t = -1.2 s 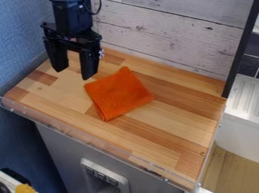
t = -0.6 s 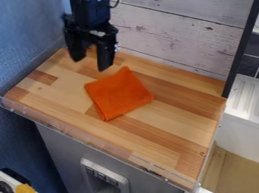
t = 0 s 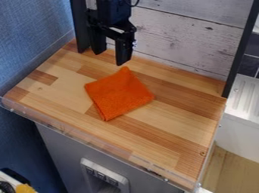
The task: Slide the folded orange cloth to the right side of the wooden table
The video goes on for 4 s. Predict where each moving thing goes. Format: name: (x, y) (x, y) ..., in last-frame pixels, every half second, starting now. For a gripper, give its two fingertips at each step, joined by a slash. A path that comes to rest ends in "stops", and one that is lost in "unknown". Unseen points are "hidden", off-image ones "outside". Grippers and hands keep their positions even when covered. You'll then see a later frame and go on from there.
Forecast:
folded orange cloth: (118, 93) (118, 93) (118, 93) (118, 93) (124, 96) (132, 99) (146, 103) (164, 106) (175, 108)
black robot gripper: (100, 53)/(122, 64) (115, 59)/(130, 68) (118, 72)/(128, 78) (121, 85)/(126, 87) (128, 92)/(132, 93) (136, 96)/(139, 98) (150, 101)/(153, 103) (167, 105)/(171, 106) (176, 106)/(185, 108)

